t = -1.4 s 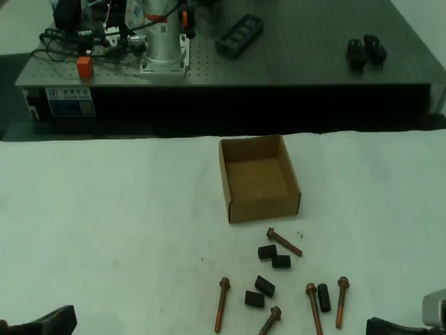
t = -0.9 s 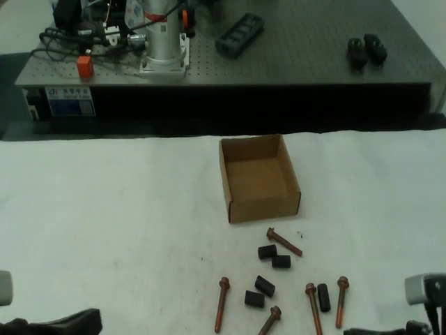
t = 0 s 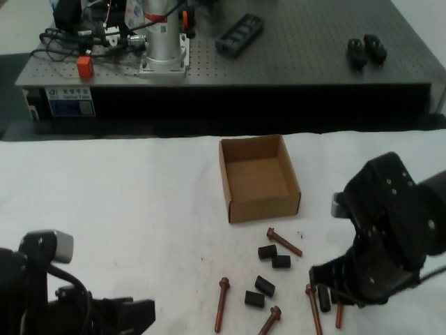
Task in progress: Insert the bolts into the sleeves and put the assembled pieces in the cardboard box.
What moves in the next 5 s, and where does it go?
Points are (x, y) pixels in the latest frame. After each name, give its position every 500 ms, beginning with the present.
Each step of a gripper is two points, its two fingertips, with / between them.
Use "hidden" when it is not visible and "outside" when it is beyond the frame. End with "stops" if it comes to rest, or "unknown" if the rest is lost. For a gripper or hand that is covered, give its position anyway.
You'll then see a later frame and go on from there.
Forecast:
copper bolt: (341, 301) (344, 303) (347, 304) (363, 286) (392, 298) (398, 310) (397, 311) (388, 294) (378, 275) (321, 189) (295, 159)
black sleeve: (254, 299) (254, 299) (254, 299) (254, 299) (254, 299) (254, 299) hidden hidden hidden (279, 215) (283, 224)
left gripper: (153, 312)/(132, 305) (160, 313)/(139, 305) (167, 314)/(146, 306) (204, 282)/(185, 263) (248, 269)/(256, 252) (254, 296)/(269, 277) (252, 308)/(261, 289) (249, 292)/(254, 277) (245, 273)/(249, 261) (275, 238)/(270, 224) (290, 233)/(281, 218)
right gripper: (333, 297)/(358, 297) (336, 297)/(355, 297) (340, 298)/(352, 297) (355, 278)/(366, 276) (382, 283)/(393, 279) (389, 297)/(400, 293) (388, 298)/(399, 294) (379, 282)/(389, 276) (368, 263)/(378, 256) (315, 176)/(324, 166) (290, 144)/(300, 134)

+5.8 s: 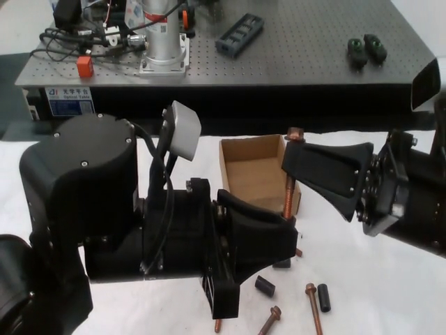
copper bolt: (291, 180) (277, 184) (274, 179) (272, 174) (273, 174) (279, 179) stops
black sleeve: (286, 234) (272, 202) hidden hidden hidden (279, 174) stops
copper bolt: (266, 328) (266, 328) (266, 328) (266, 328) (266, 328) (266, 328) (266, 328) hidden hidden hidden (267, 270)
black sleeve: (324, 297) (324, 297) (324, 297) (324, 297) (324, 297) (324, 297) (324, 297) (344, 288) (377, 273) (396, 266) (367, 282)
left gripper: (293, 243)/(284, 228) (281, 209)/(272, 197) (278, 192)/(270, 184) (276, 176)/(267, 172) (275, 158)/(263, 157) (274, 148)/(254, 148) (261, 177)/(239, 178) (258, 230)/(248, 233) (263, 298)/(273, 304) (265, 325)/(279, 331) (271, 263)/(274, 263)
right gripper: (284, 163)/(294, 151) (286, 172)/(295, 151) (326, 193)/(334, 177) (365, 213)/(373, 202) (373, 248)/(387, 243) (339, 295)/(365, 296) (326, 300)/(345, 300) (340, 292)/(355, 291) (372, 276)/(386, 273) (390, 270)/(403, 265) (361, 289)/(372, 281)

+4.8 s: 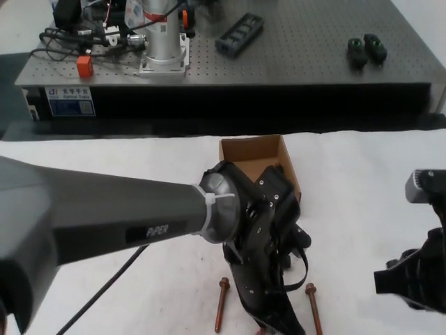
copper bolt: (265, 328) (271, 183) (275, 175) (279, 177) (280, 176) (304, 167) (270, 157) (265, 177) stops
black sleeve: (396, 271) (324, 297) (291, 254) (278, 238) (281, 205) (304, 156) (275, 139) hidden (266, 174) stops
left gripper: (265, 323)/(274, 328) (280, 172)/(273, 165) (284, 165)/(277, 158) (287, 165)/(279, 159) (290, 165)/(282, 158) (293, 158)/(280, 151) (251, 175)/(238, 168) (246, 188)/(232, 181) stops
right gripper: (390, 276)/(403, 271) (318, 308)/(327, 295) (284, 268)/(293, 253) (272, 255)/(282, 237) (273, 217)/(284, 204) (295, 165)/(305, 155) (265, 159)/(275, 153) (259, 174)/(271, 172) (271, 204)/(288, 200) (295, 272)/(313, 267) (307, 304)/(321, 301)

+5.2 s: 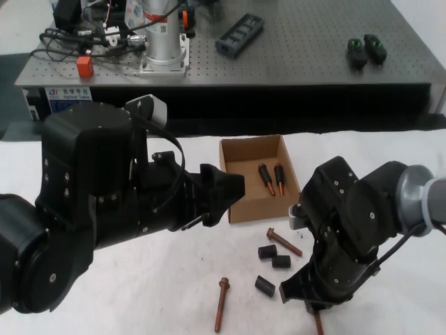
copper bolt: (316, 311) (341, 288) (374, 299) (410, 318) (414, 319) (379, 262) (338, 177) (328, 169) (321, 172) (300, 152) (279, 131)
black sleeve: (265, 286) (265, 286) hidden hidden hidden (284, 230) (304, 229) (312, 229) (311, 219) (296, 166) (281, 114)
left gripper: (243, 186)/(230, 179) (250, 213)/(234, 199) (255, 246)/(247, 231) (260, 281)/(262, 267) (263, 275)/(269, 263) (281, 246)/(278, 233) (311, 244)/(301, 225) (318, 245)/(308, 225) (318, 234)/(307, 214) (303, 178)/(292, 162) (289, 123)/(277, 109)
right gripper: (309, 307)/(320, 305) (332, 280)/(343, 277) (365, 289)/(376, 286) (400, 309)/(411, 303) (404, 311)/(415, 304) (370, 251)/(380, 243) (332, 164)/(342, 153) (322, 156)/(333, 143) (324, 160)/(335, 147) (348, 146)/(359, 132) (373, 132)/(384, 117)

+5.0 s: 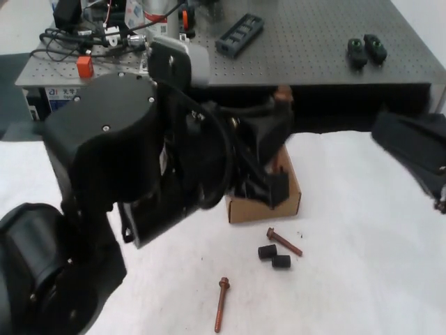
copper bolt: (279, 131) (273, 149) (266, 167) (258, 183) (244, 190) (239, 193) (239, 193) (240, 192) (240, 192) hidden hidden
black sleeve: (281, 114) (274, 138) (268, 161) (259, 182) (245, 192) (240, 193) (240, 193) (241, 193) (241, 193) hidden hidden
copper bolt: (284, 242) (284, 242) (284, 242) (284, 242) (284, 242) (284, 243) (292, 239) (336, 213) (421, 266) stops
left gripper: (289, 123)/(277, 109) (282, 142)/(270, 133) (276, 161)/(262, 156) (267, 166)/(252, 165) (243, 126)/(222, 126) (203, 135)/(181, 135) (200, 166)/(185, 165) (223, 230)/(241, 221) (278, 269)/(294, 246) (279, 275)/(288, 258) (281, 277)/(286, 262)
right gripper: (373, 132)/(384, 117) (370, 167)/(383, 154) (367, 201)/(382, 191) (351, 228)/(369, 221) (294, 229)/(313, 223) (274, 244)/(289, 235) (286, 240)/(293, 234) (328, 211)/(337, 205) (413, 256)/(422, 249) stops

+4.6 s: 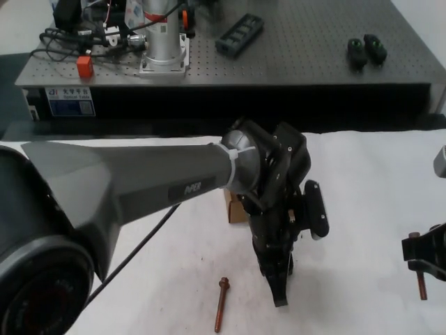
copper bolt: (419, 266) (417, 266) (416, 235) (395, 161) (355, 121) (337, 139) (337, 142) (329, 157) (292, 160) (265, 137) (266, 165)
black sleeve: (282, 269) hidden hidden hidden hidden (320, 207) (322, 200) (321, 182) hidden hidden (266, 158)
left gripper: (279, 277)/(286, 261) (282, 277)/(287, 263) (286, 247)/(290, 234) (305, 210)/(304, 194) (329, 213)/(318, 193) (330, 210)/(319, 191) (333, 202)/(322, 184) (333, 183)/(321, 166) (305, 152)/(293, 139) (271, 129)/(261, 125) (272, 156)/(261, 155)
right gripper: (411, 256)/(421, 249) (410, 256)/(420, 249) (407, 228)/(417, 220) (386, 159)/(396, 147) (347, 120)/(358, 105) (330, 136)/(340, 120) (329, 140)/(339, 124) (326, 147)/(336, 128) (347, 162)/(357, 141) (379, 175)/(387, 160) (380, 206)/(386, 193)

